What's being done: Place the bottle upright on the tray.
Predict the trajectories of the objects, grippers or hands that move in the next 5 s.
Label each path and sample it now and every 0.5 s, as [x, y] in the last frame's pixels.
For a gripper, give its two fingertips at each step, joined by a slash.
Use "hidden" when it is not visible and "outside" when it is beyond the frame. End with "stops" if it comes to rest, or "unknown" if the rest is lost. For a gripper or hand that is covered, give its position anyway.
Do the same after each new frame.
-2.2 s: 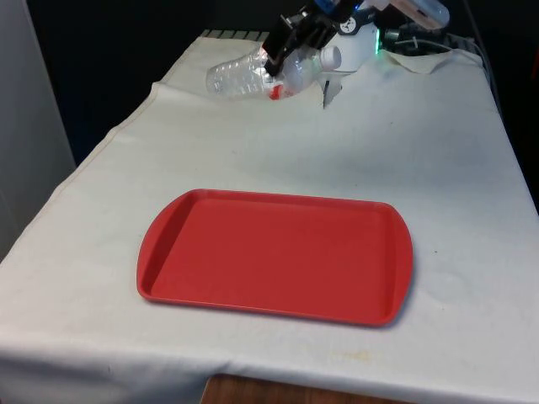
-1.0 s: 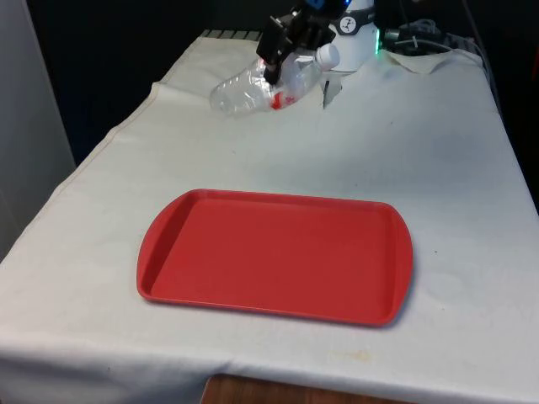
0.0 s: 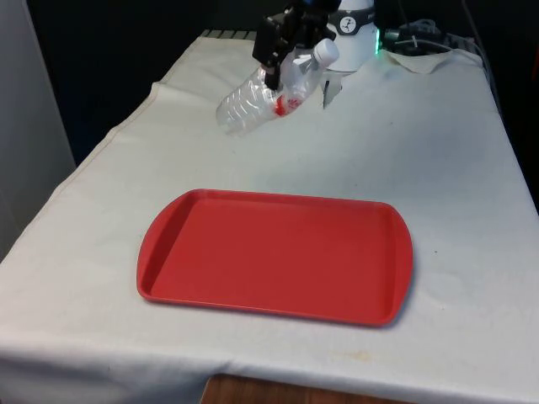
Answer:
clear plastic bottle: [274, 90] [276, 93] [279, 94] [281, 95] [284, 97] [288, 99] [293, 102] [297, 107] [296, 117] [295, 129] [295, 140]
black two-finger gripper: [273, 88]/[291, 83] [274, 90]/[292, 86] [275, 91]/[294, 87] [277, 92]/[296, 89] [279, 93]/[297, 90] [282, 96]/[301, 93] [285, 99]/[305, 96] [288, 105]/[308, 103] [286, 117]/[307, 114] [284, 129]/[305, 126] [283, 140]/[304, 137]

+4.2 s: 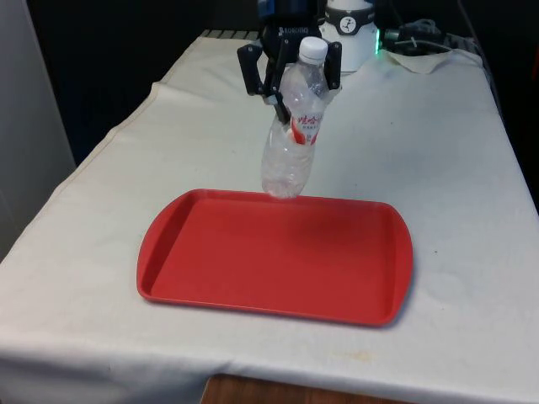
clear plastic bottle: [295, 122] [295, 133] [295, 145] [295, 156] [295, 167] [293, 176] [282, 181] [275, 185] stops
black two-finger gripper: [285, 122]/[306, 120] [284, 133]/[305, 130] [283, 145]/[304, 141] [281, 156]/[303, 151] [281, 166]/[303, 161] [278, 174]/[300, 170] [268, 178]/[290, 174] [260, 183]/[282, 179] stops

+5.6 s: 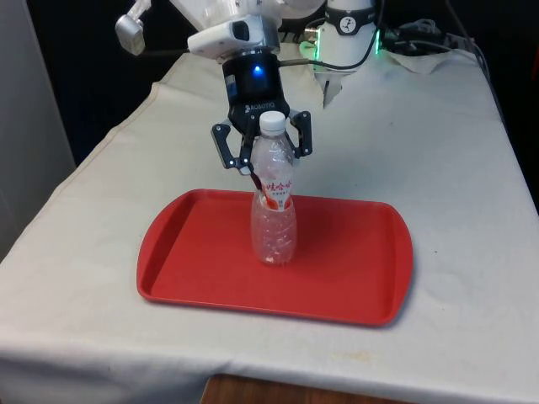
clear plastic bottle: [274, 192] [275, 192] [278, 200] [287, 204] [296, 208] [291, 206] stops
black two-finger gripper: [260, 189]/[282, 185] [261, 189]/[283, 185] [241, 189]/[305, 177] [242, 189]/[308, 176] [242, 190]/[310, 175] [245, 192]/[313, 176] [245, 192]/[312, 176] [242, 181]/[308, 167] [239, 168]/[305, 154] [236, 156]/[302, 143] [231, 148]/[296, 137]

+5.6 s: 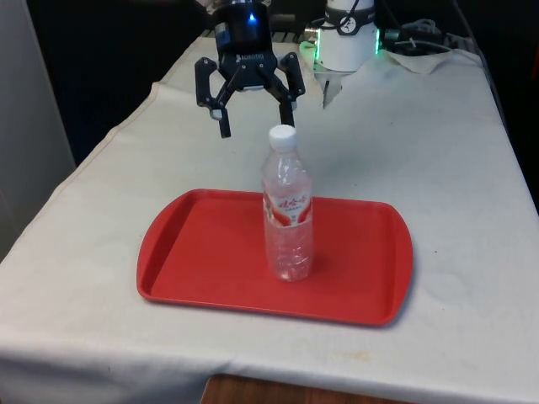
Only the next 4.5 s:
black two-finger gripper: [226, 137]/[289, 130] [223, 133]/[285, 127] [221, 129]/[280, 124] [219, 125]/[276, 121] [223, 122]/[276, 119] [228, 120]/[277, 114] [236, 115]/[280, 107] [245, 103]/[283, 95] [252, 89]/[285, 81] [259, 75]/[286, 66]

